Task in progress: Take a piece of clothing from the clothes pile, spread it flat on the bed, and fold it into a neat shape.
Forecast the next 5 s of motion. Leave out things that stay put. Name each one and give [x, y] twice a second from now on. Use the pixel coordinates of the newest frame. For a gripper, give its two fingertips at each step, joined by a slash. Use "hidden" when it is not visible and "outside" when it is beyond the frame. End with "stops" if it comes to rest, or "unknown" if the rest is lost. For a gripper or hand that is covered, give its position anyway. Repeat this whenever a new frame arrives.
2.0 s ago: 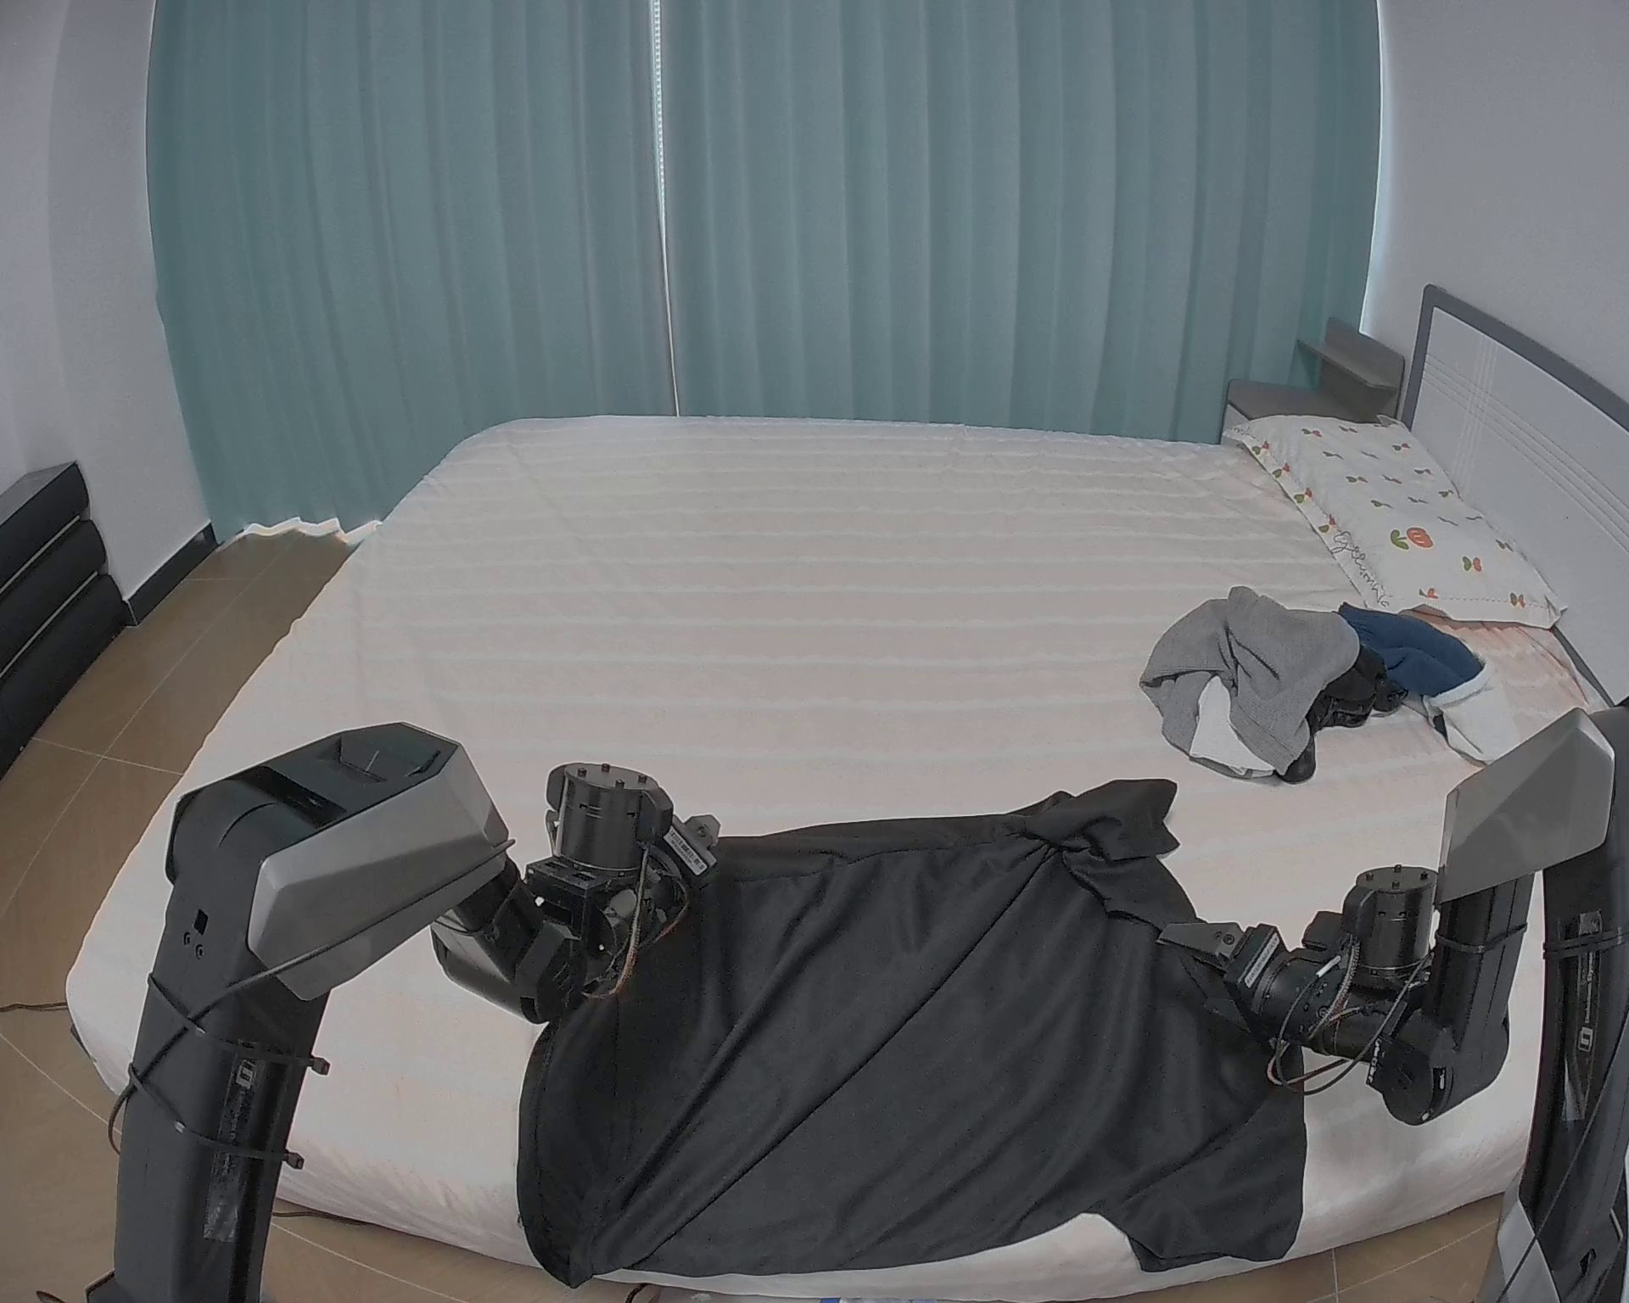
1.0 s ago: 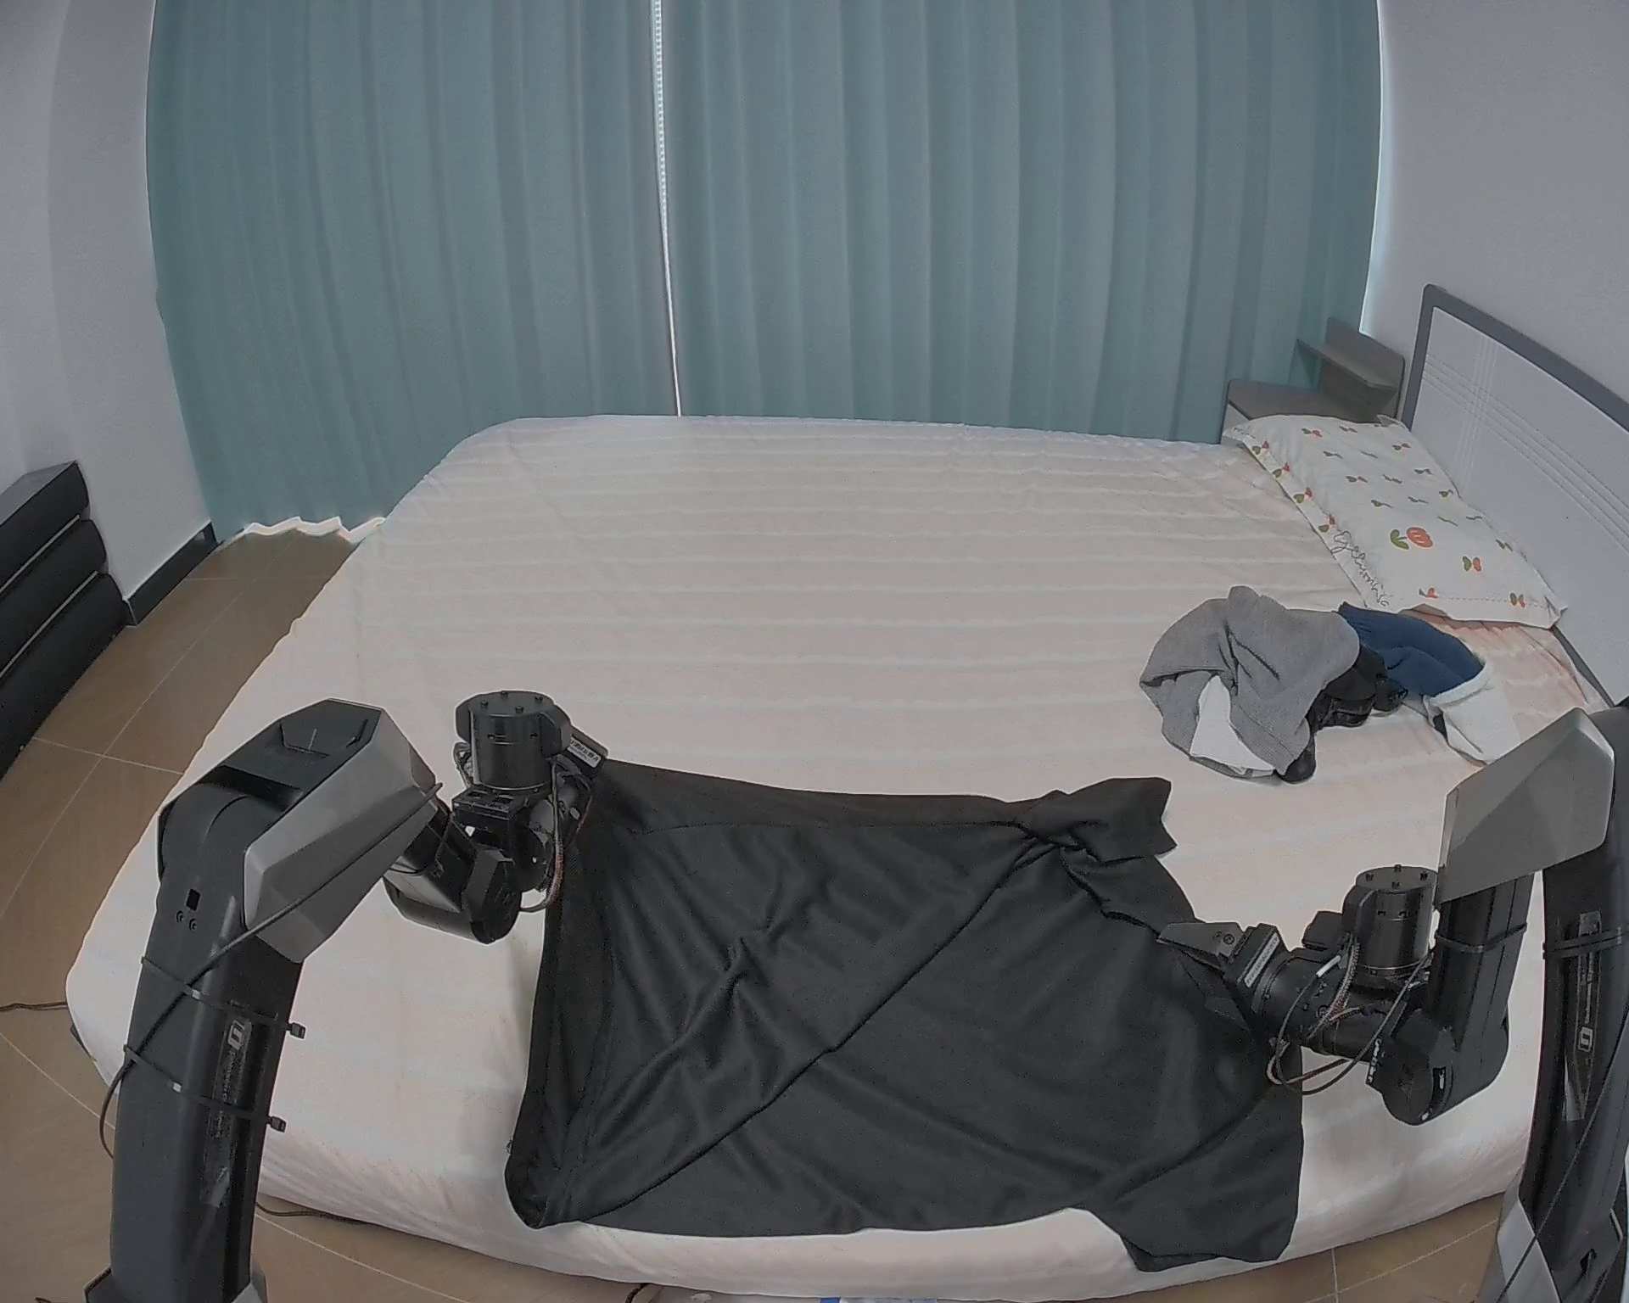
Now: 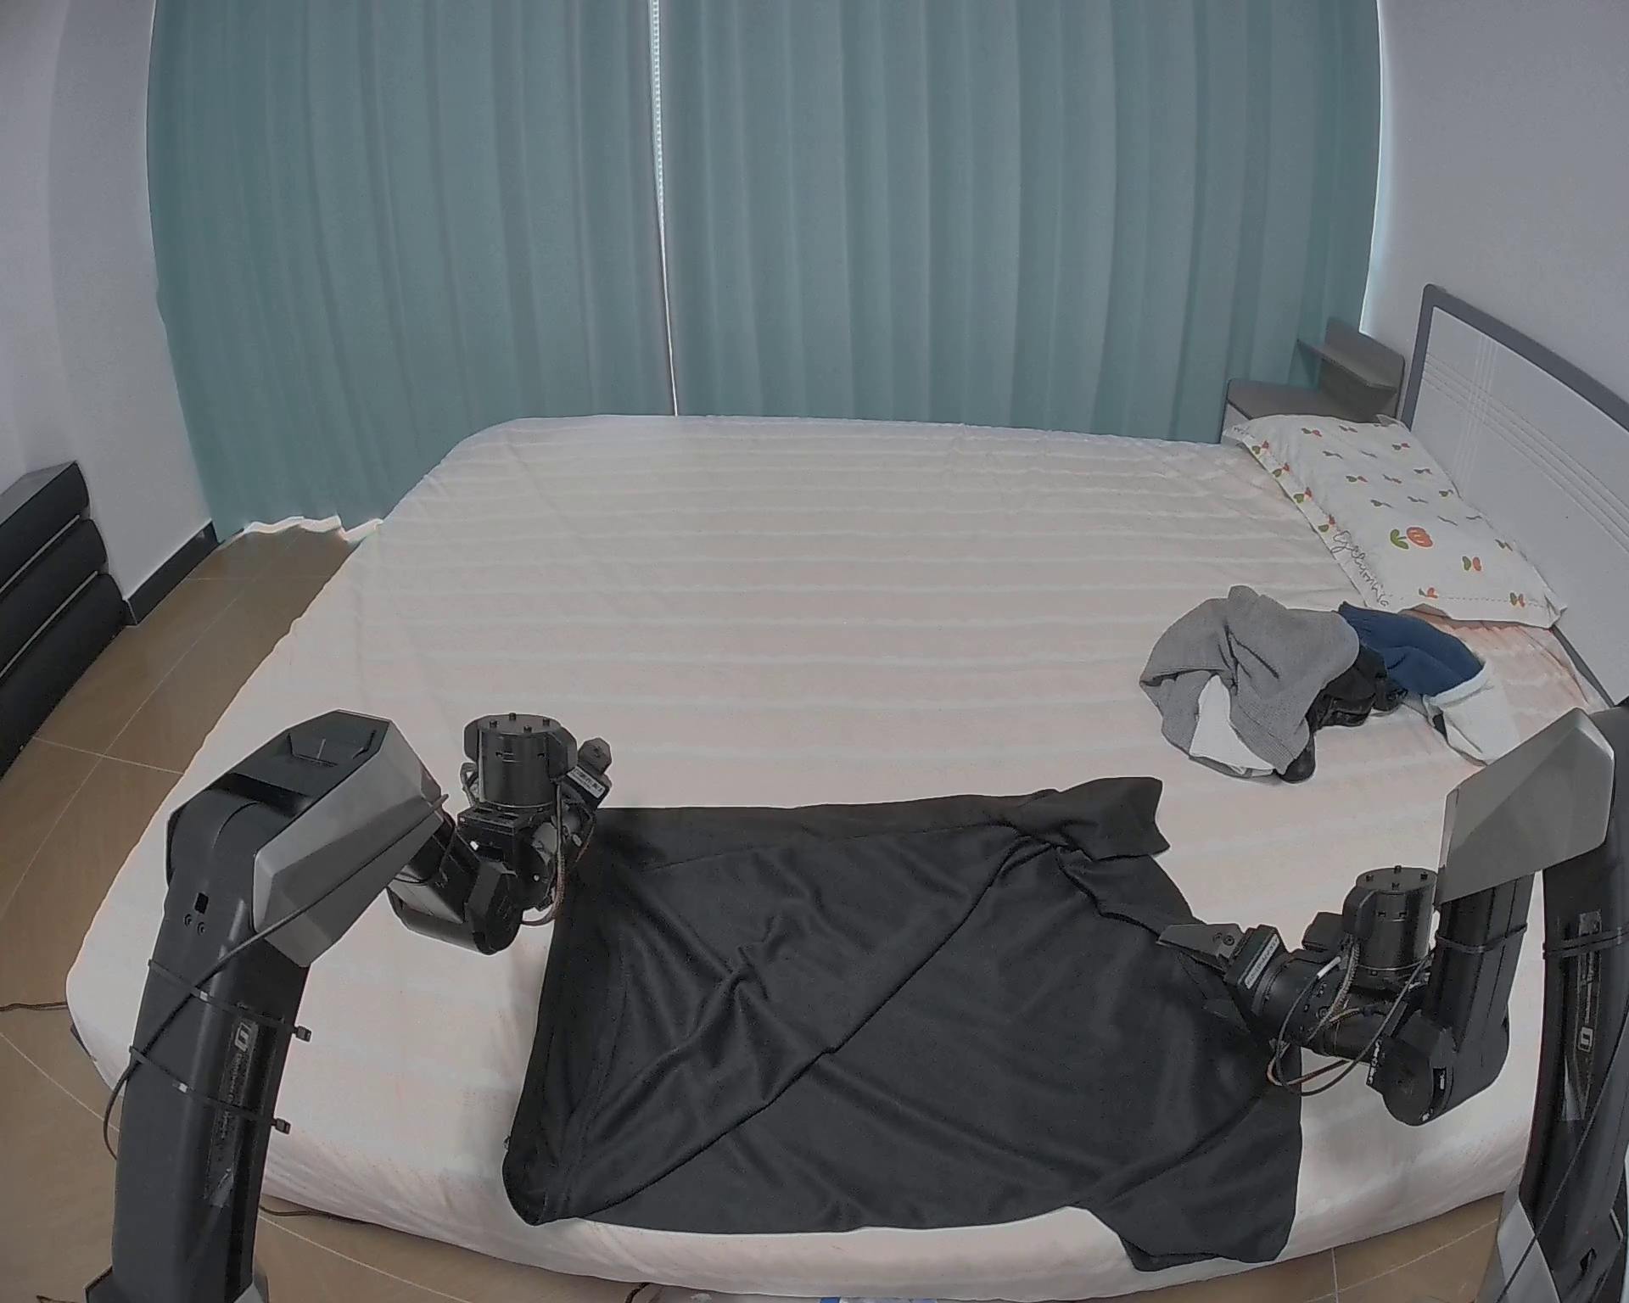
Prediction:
robot's left gripper: [542, 824]/[597, 749] [522, 829]/[573, 751] [579, 915]/[640, 842] [591, 936]/[673, 880] [590, 957]/[680, 914] [591, 955]/[666, 925] [606, 939]/[611, 937] [548, 906]/[553, 904] [536, 863]/[542, 861] [534, 835]/[539, 833] [537, 845]/[542, 841]

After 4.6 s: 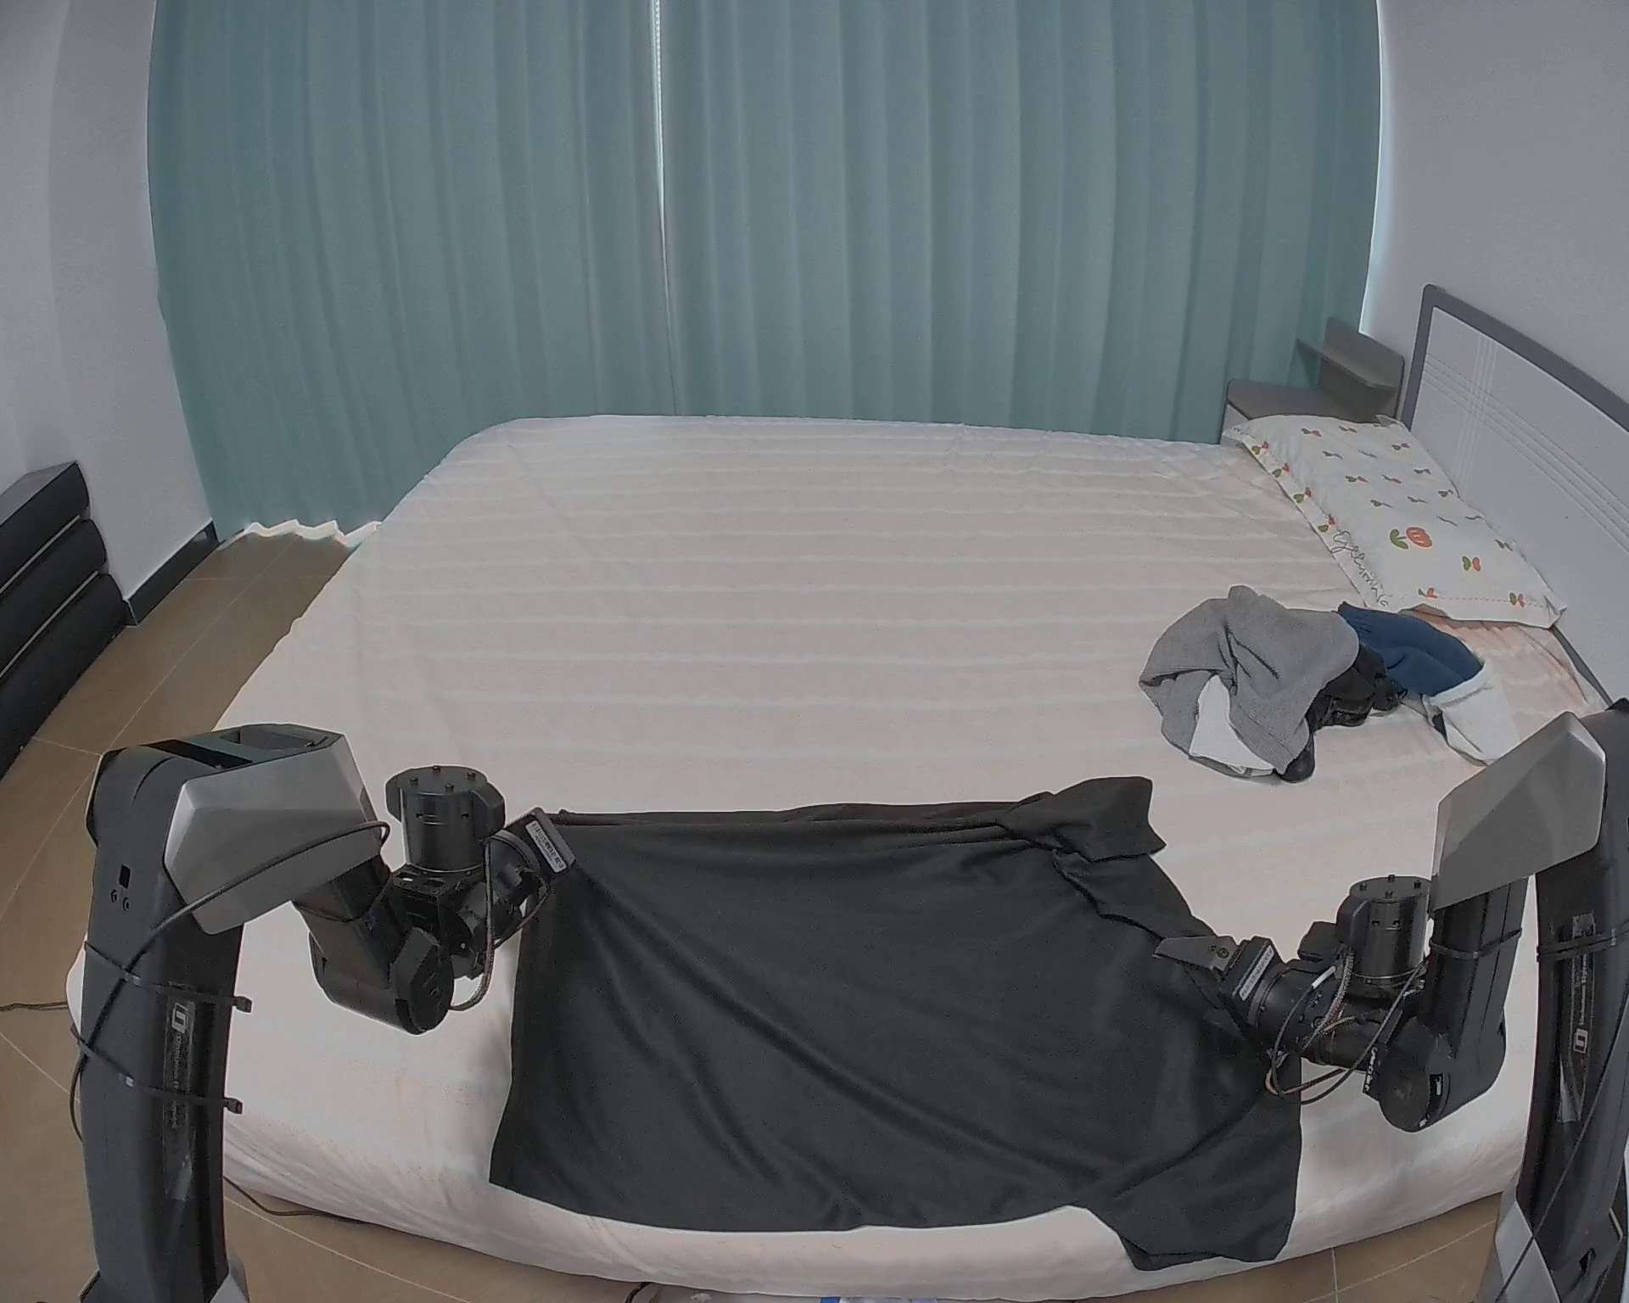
robot's left gripper: [533, 833]/[537, 830] [532, 851]/[549, 841] [504, 880]/[583, 827] [489, 909]/[564, 841] [499, 960]/[556, 879] [506, 980]/[567, 904] stops
robot's right gripper: [1165, 938]/[1210, 1003] [1165, 938]/[1210, 1003] [1186, 893]/[1227, 963] [1192, 843]/[1237, 913] [1066, 853]/[1126, 913] [1034, 857]/[1101, 915] [1082, 802]/[1146, 863] [1182, 765]/[1233, 832] [1191, 756]/[1231, 827] [1150, 771]/[1190, 841] [1108, 762]/[1165, 831]

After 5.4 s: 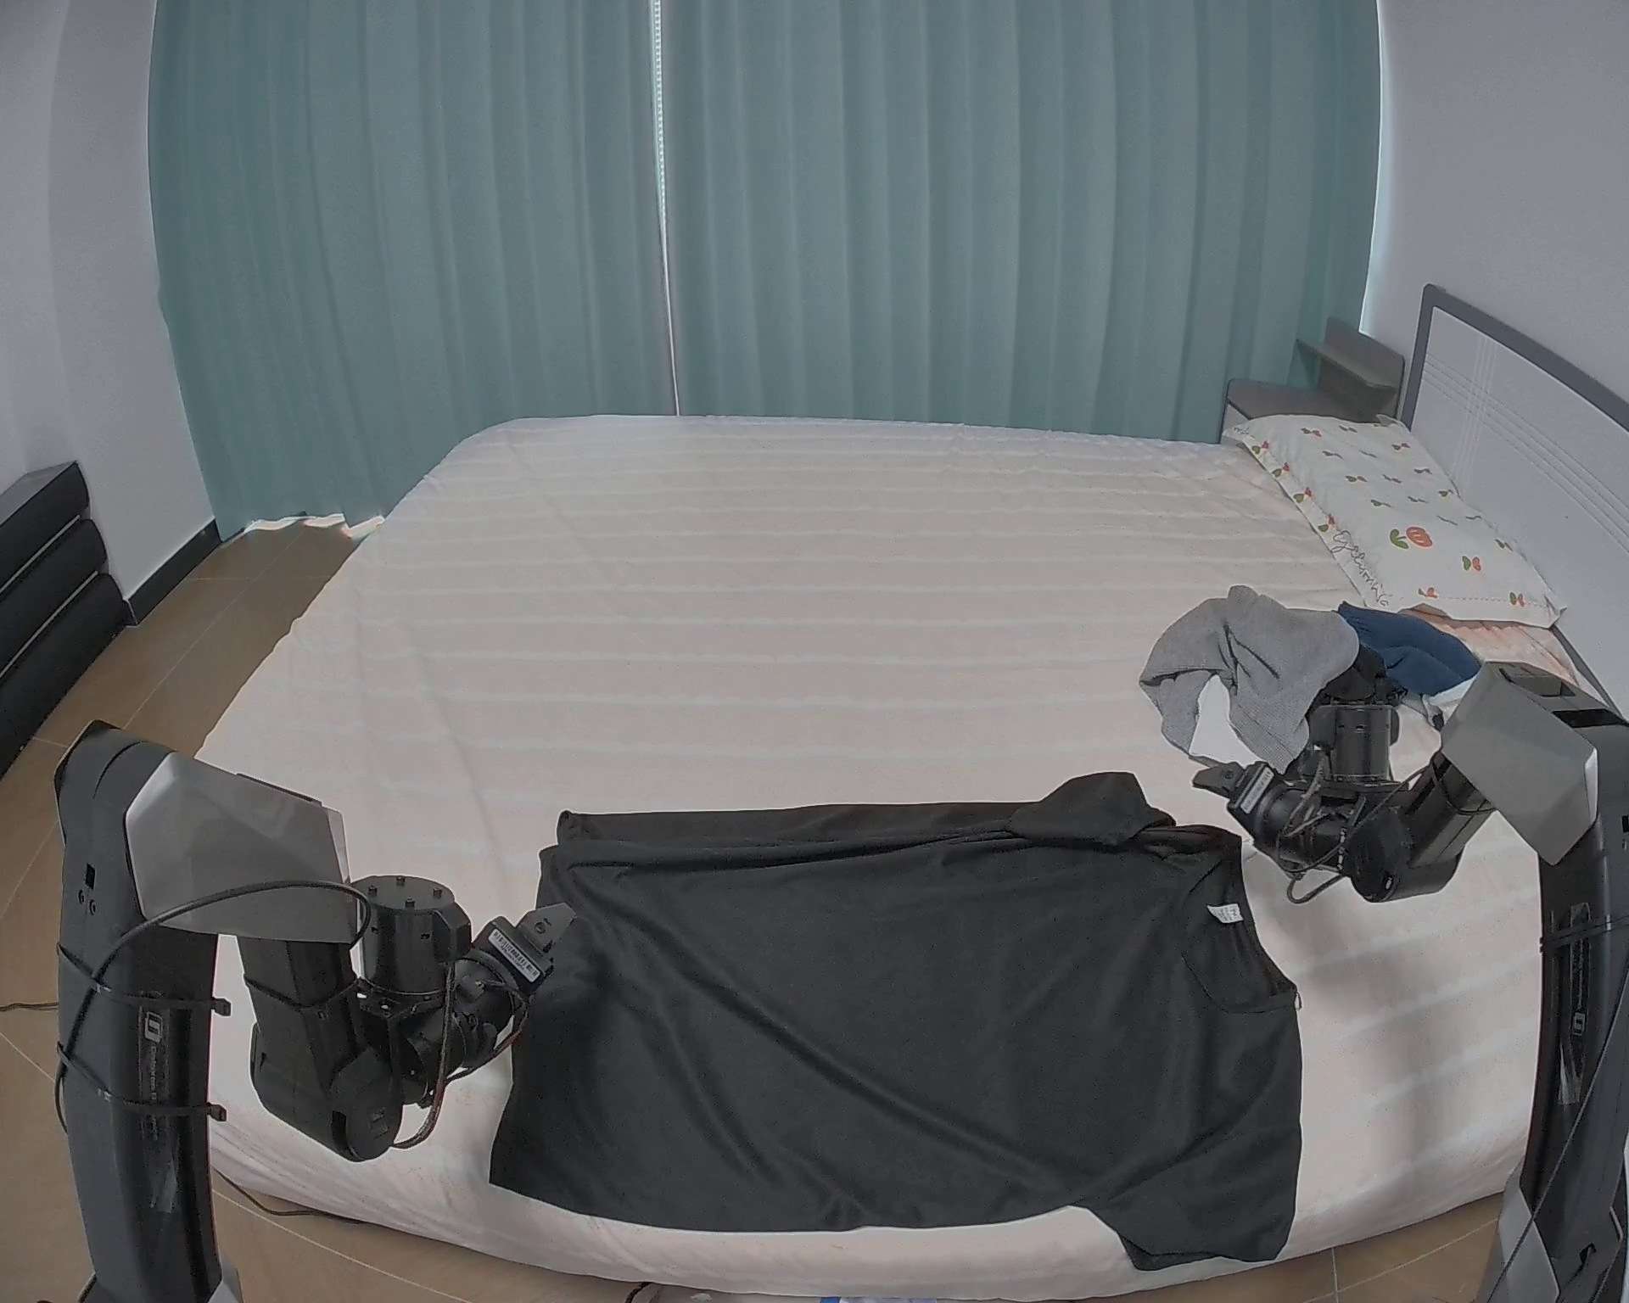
robot's left gripper: [502, 988]/[566, 915] [504, 990]/[569, 917] [505, 991]/[570, 918] [505, 994]/[572, 923] [505, 994]/[572, 923] [505, 993]/[572, 923] [505, 994]/[572, 923] [502, 988]/[569, 917] [502, 983]/[567, 911] [507, 911]/[572, 836] [555, 778]/[619, 706]
robot's right gripper: [1201, 771]/[1257, 831] [1209, 750]/[1260, 808] [1076, 706]/[1146, 766] [1039, 763]/[1107, 827] [1043, 787]/[1110, 851] [1080, 800]/[1084, 803] [1100, 693]/[1103, 697] [1083, 662]/[1114, 693] [1107, 677]/[1163, 739] [1153, 746]/[1198, 820] [1190, 767]/[1212, 852]

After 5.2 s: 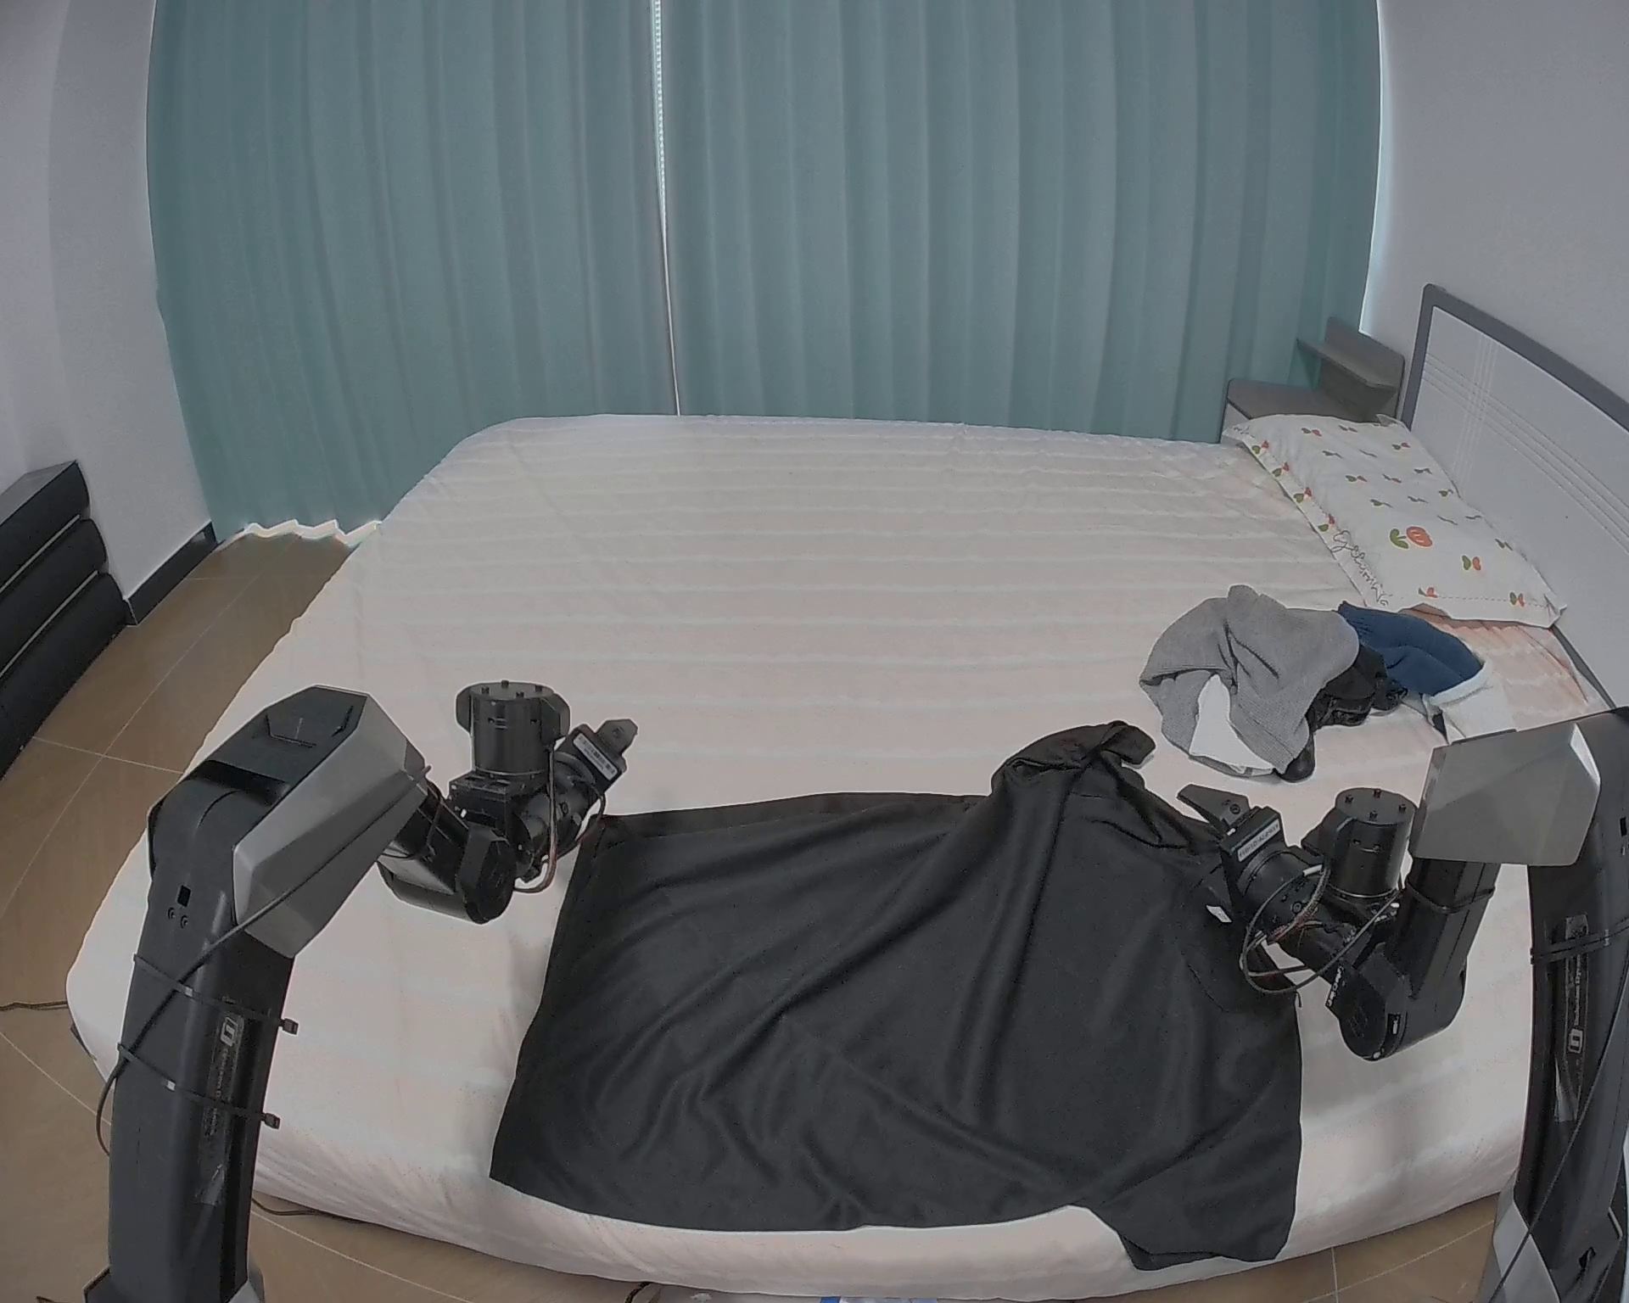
black T-shirt: [921, 1003] [921, 1003] [920, 1001] [919, 1000] [918, 998] [917, 997] [916, 995] [916, 995] [916, 995] [916, 988] [914, 955]
robot's left gripper: [565, 799]/[629, 730] [590, 847]/[658, 782] [596, 841]/[659, 785] [601, 791]/[604, 787] [572, 750]/[575, 746] [542, 727]/[545, 723] [540, 765]/[543, 761] [535, 810]/[538, 806] [529, 911]/[532, 906] [538, 943]/[541, 938] [541, 946]/[544, 941]
robot's right gripper: [1189, 784]/[1211, 869] [1186, 801]/[1207, 886] [1185, 801]/[1207, 886] [1185, 802]/[1207, 887] [1184, 804]/[1206, 888] [1185, 805]/[1207, 889] [1184, 806]/[1207, 891] [1190, 808]/[1213, 892] [1204, 863]/[1230, 955] [1236, 935]/[1255, 1036] [1243, 940]/[1267, 1037]

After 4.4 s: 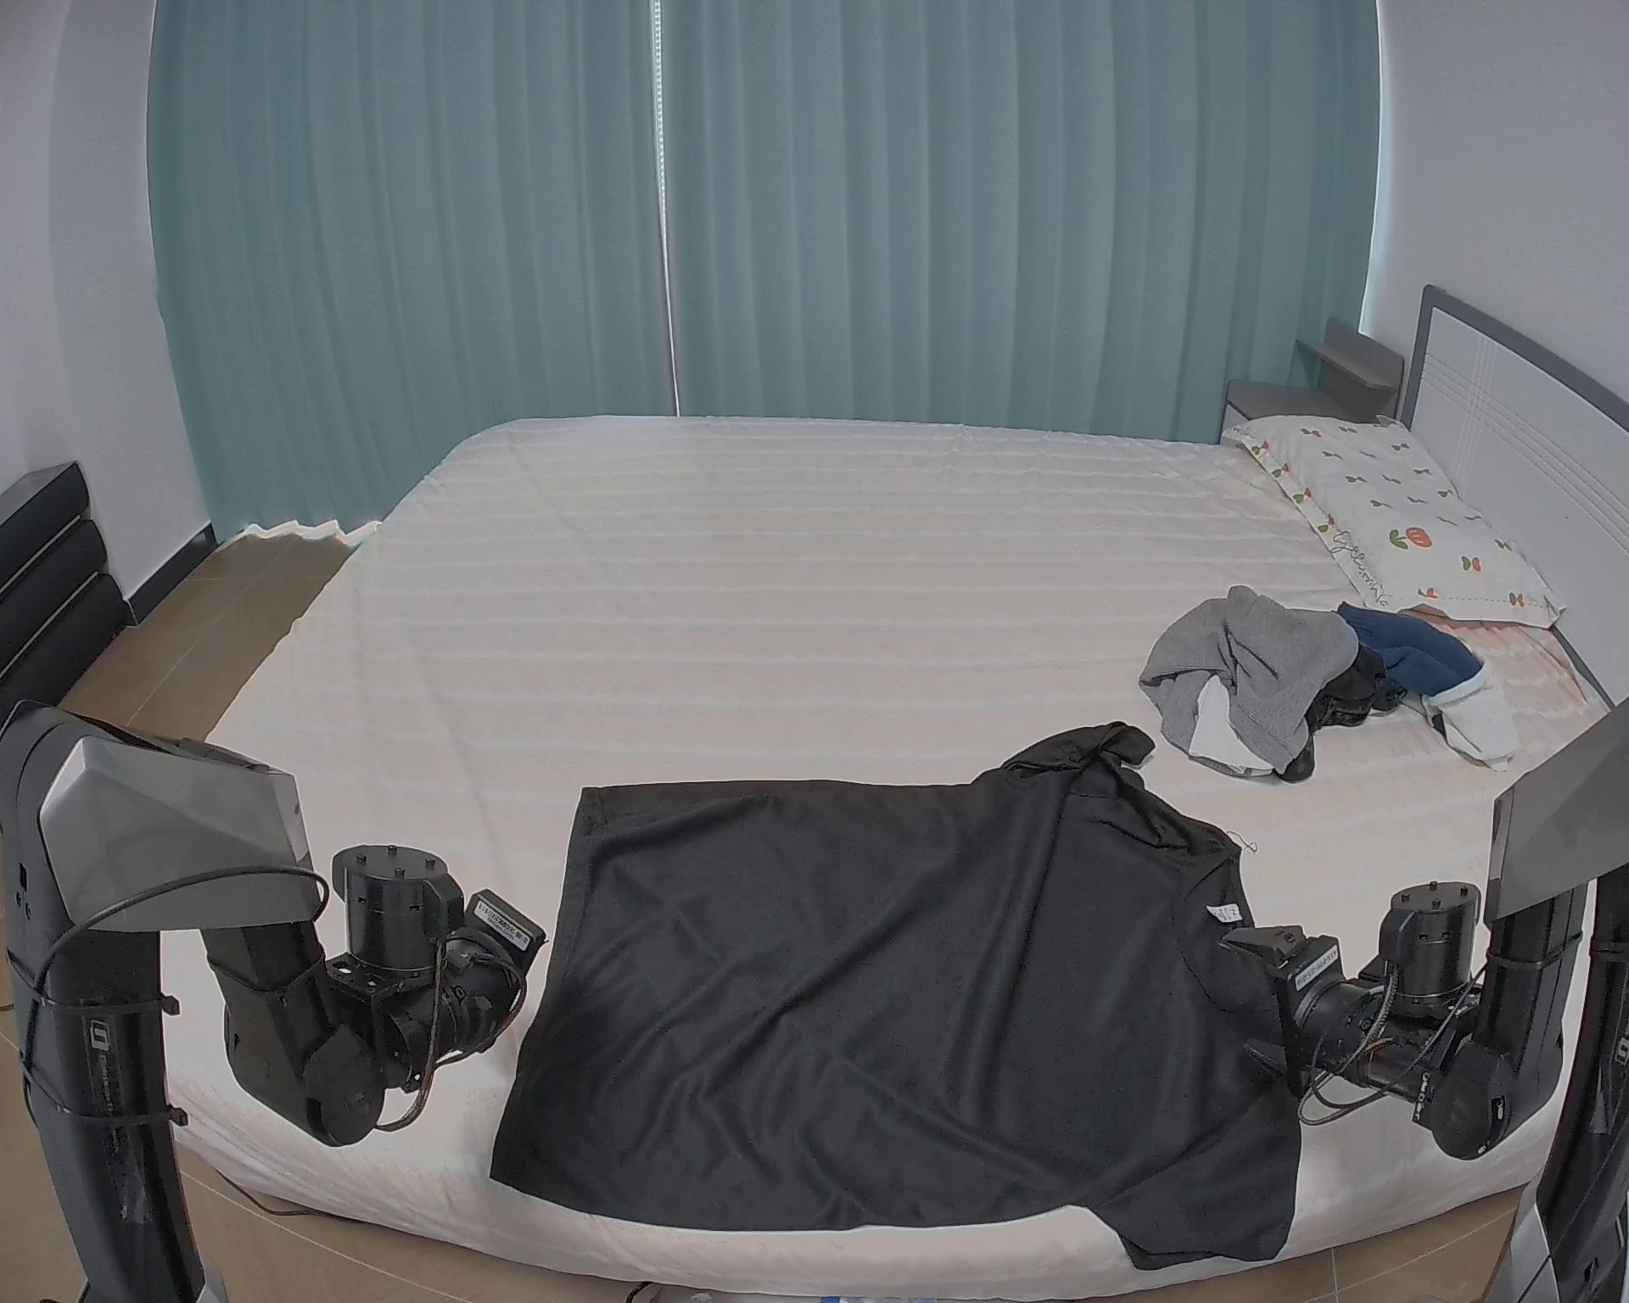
black T-shirt: [916, 995] [914, 962] [912, 929] [911, 903] [911, 891] [911, 891] [909, 858] [894, 850] [853, 851] [829, 854] [828, 857]
robot's left gripper: [538, 941]/[540, 935] [540, 945]/[542, 940] [547, 955]/[549, 950] [547, 959]/[550, 954] [546, 969]/[558, 949] [527, 999]/[583, 913] [532, 998]/[587, 912] [547, 990]/[601, 902] [510, 977]/[571, 897] [441, 992]/[508, 923] [432, 995]/[506, 935]
robot's right gripper: [1234, 930]/[1252, 1032] [1237, 944]/[1261, 1043] [1233, 938]/[1258, 1034] [1228, 946]/[1253, 1040] [1225, 949]/[1252, 1043] [1221, 953]/[1250, 1045] [1223, 945]/[1252, 1037] [1221, 894]/[1254, 980] [1172, 912]/[1216, 988] [1153, 963]/[1201, 1034] [1152, 967]/[1201, 1038]

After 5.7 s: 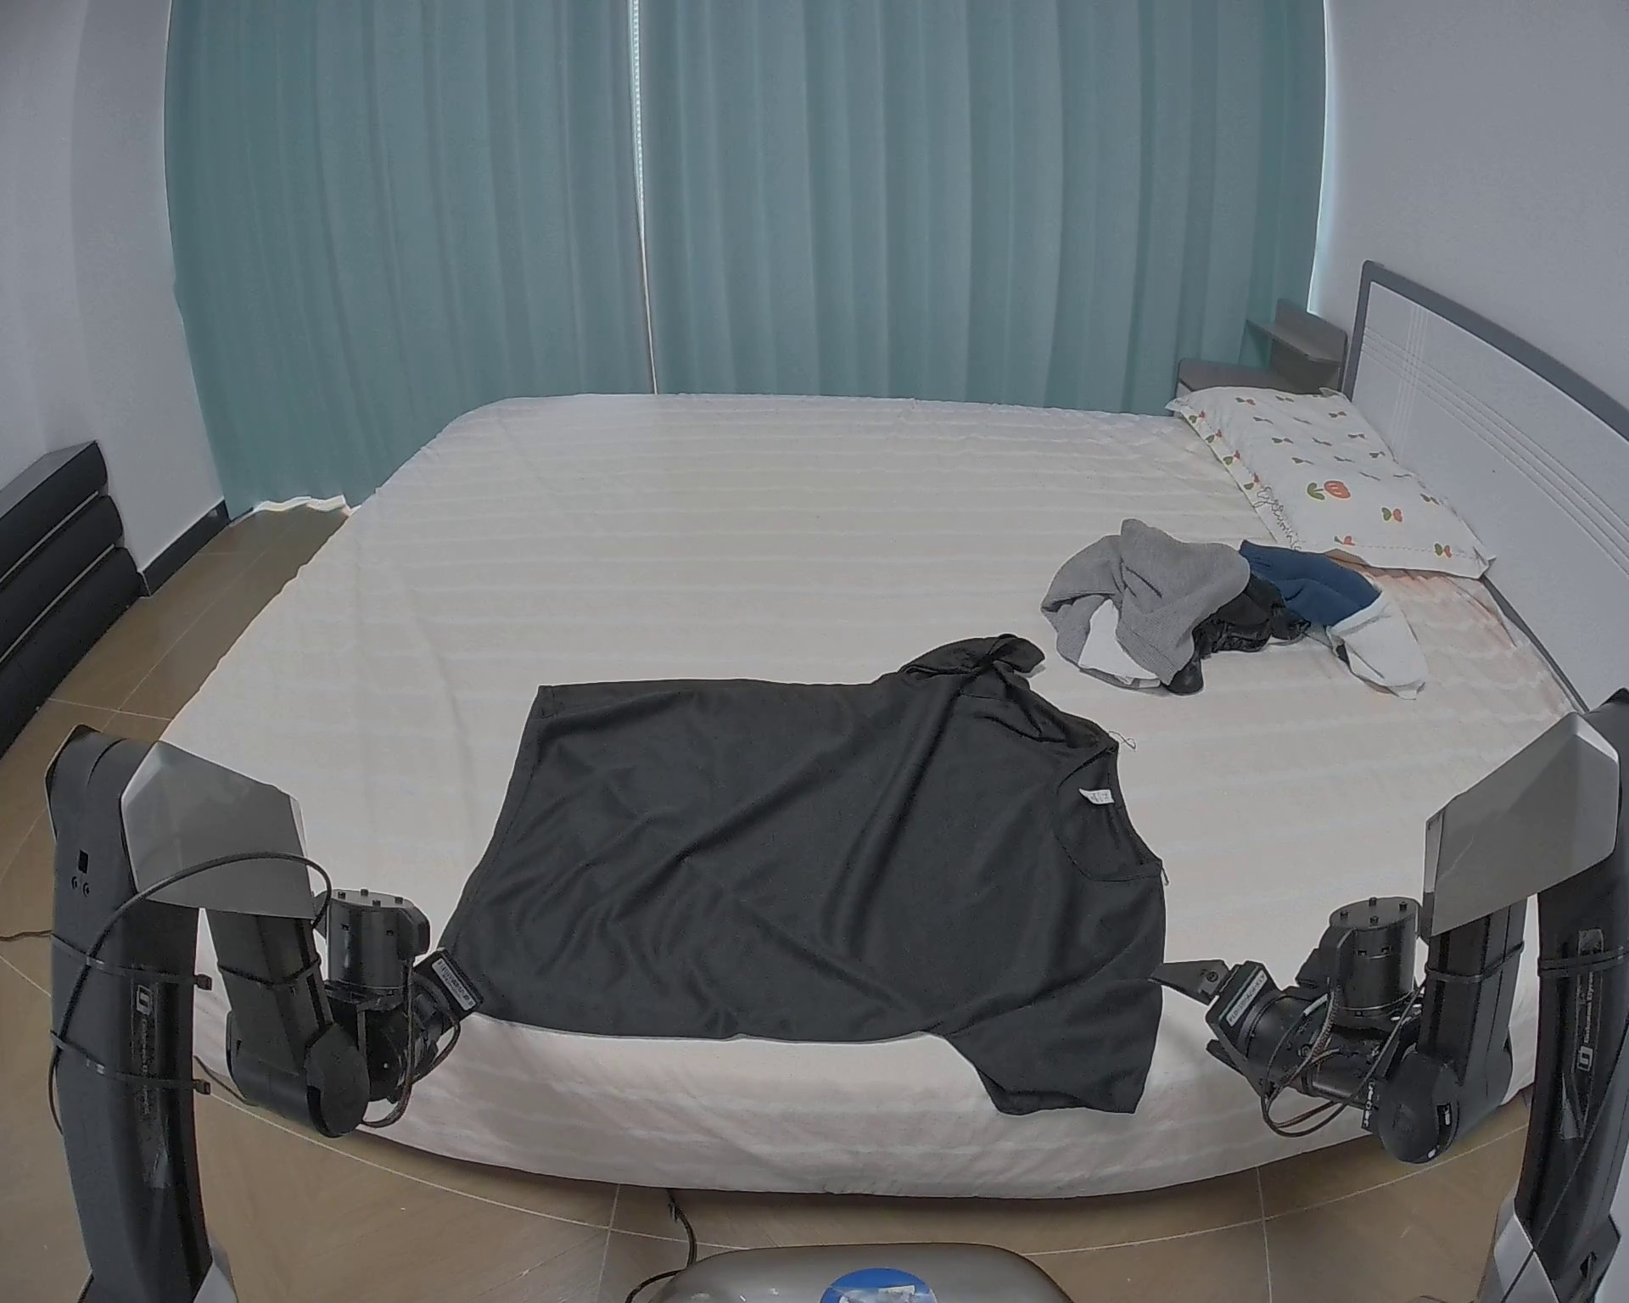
robot's left gripper: [438, 990]/[442, 987] [420, 1001]/[424, 998] [399, 997]/[403, 994] [407, 996]/[412, 993] stops
robot's right gripper: [1161, 963]/[1212, 1034] [1156, 926]/[1219, 983] [1119, 899]/[1182, 956] [1108, 901]/[1174, 952] [1132, 940]/[1136, 943] [1127, 850]/[1131, 853] [1109, 842]/[1168, 896] [1087, 933]/[1155, 972] [1068, 942]/[1131, 972] [1132, 998]/[1136, 999] [1183, 1037]/[1188, 1038]

